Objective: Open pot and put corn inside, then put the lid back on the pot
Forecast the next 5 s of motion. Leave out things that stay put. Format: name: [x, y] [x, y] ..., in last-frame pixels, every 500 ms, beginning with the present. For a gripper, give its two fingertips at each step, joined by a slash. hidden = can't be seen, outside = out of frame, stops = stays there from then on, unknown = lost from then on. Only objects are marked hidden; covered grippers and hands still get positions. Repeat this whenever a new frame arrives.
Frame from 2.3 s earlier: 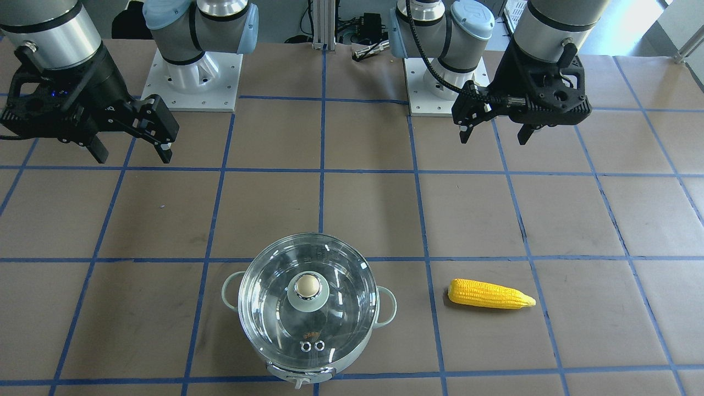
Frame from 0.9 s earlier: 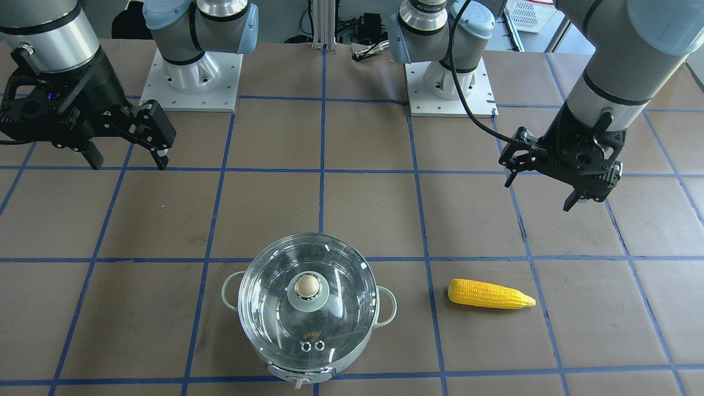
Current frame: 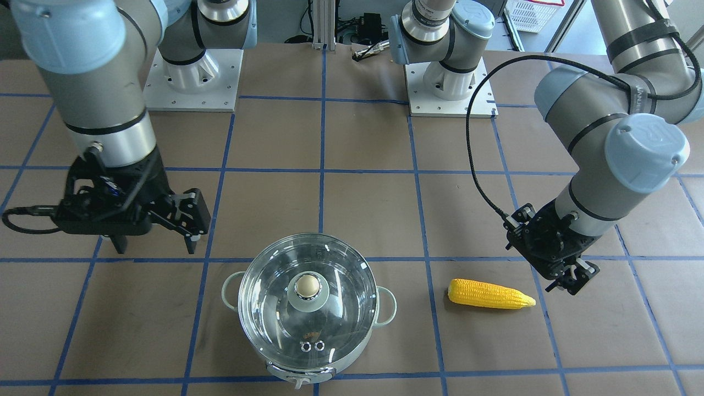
glass pot lid: [308, 300] [308, 300] [308, 300] [308, 300] [308, 300] [306, 300] [305, 300] [286, 287] [194, 222] [146, 184] [146, 173]
yellow corn cob: [489, 294] [489, 294] [489, 294] [489, 294] [490, 294] [494, 293] [497, 292] [495, 289] [467, 278] [427, 275] [373, 278]
robot's left gripper: [552, 283]/[512, 247] [529, 289]/[503, 249] [519, 293]/[503, 252] [513, 311]/[504, 270] [505, 313]/[499, 272] [500, 312]/[495, 272] [490, 311]/[486, 280] [507, 304]/[503, 284] [507, 290]/[502, 275] [424, 288]/[419, 274] [358, 286]/[354, 273]
robot's right gripper: [187, 250]/[123, 248] [290, 282]/[233, 277] [318, 296]/[263, 291] [322, 298]/[270, 295] [330, 295]/[280, 293] [320, 298]/[293, 297] [321, 300]/[292, 299] [293, 274]/[261, 273] [194, 215]/[159, 215] [145, 162]/[110, 162] [154, 154]/[121, 154]

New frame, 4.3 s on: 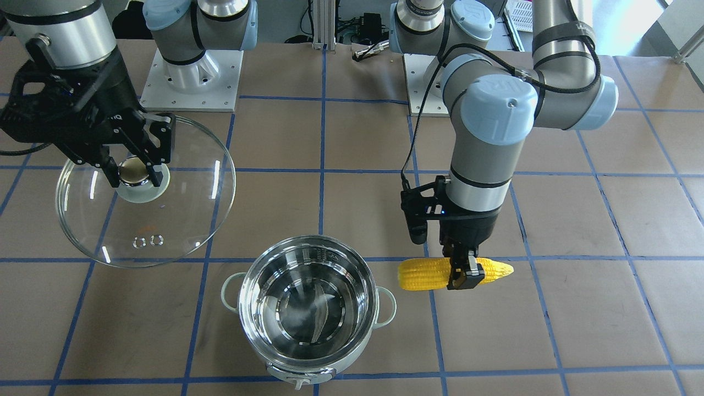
glass pot lid: [146, 189] [146, 179] [145, 168] [145, 162] [145, 167] [144, 171] [157, 189] [181, 211] [251, 247] [294, 276] [309, 298]
yellow corn cob: [453, 273] [399, 277] [345, 280] [308, 287] [307, 299] [306, 312] [303, 309] stops
robot's left gripper: [470, 289]/[465, 275] [389, 285]/[384, 271] [329, 291]/[326, 277] [306, 305]/[305, 291] [305, 310]/[303, 287] [310, 303]/[305, 264] [377, 270]/[353, 230] [487, 247]/[434, 214] [547, 206]/[487, 188] [561, 176]/[503, 172] [561, 173]/[503, 171]
robot's right gripper: [158, 185]/[122, 185] [149, 154]/[116, 154] [155, 156]/[122, 156] [155, 158]/[122, 158] [154, 160]/[121, 161] [154, 164]/[121, 165] [152, 184]/[119, 185] [212, 215]/[180, 214] [298, 259]/[268, 259] [311, 285]/[282, 283] [319, 296]/[291, 293]

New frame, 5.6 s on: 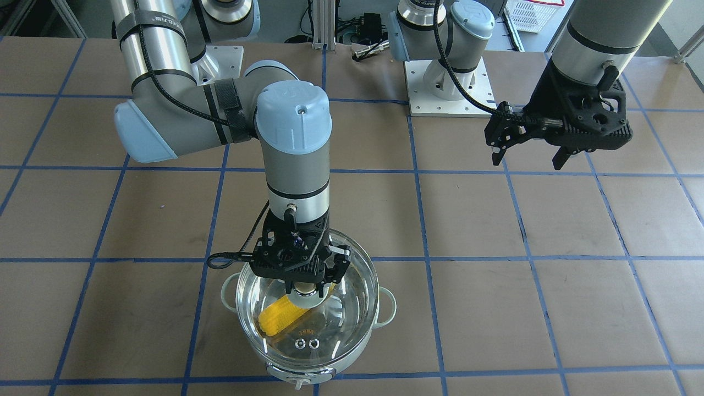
robot's right gripper: [319, 295]/[291, 291] [317, 294]/[289, 291] [318, 297]/[290, 294] [319, 298]/[291, 294] [319, 298]/[291, 295] [319, 299]/[291, 296] [319, 299]/[292, 296] [320, 299]/[292, 296] [321, 299]/[292, 295] [324, 298]/[288, 294] [308, 264]/[252, 256]

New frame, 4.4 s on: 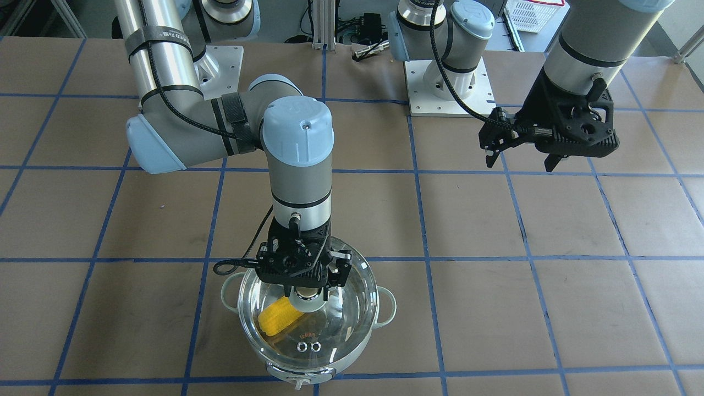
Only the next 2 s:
robot's right gripper: [323, 298]/[289, 294] [322, 279]/[268, 273] [237, 187]/[179, 177] [211, 139]/[152, 131] [211, 138]/[153, 131]

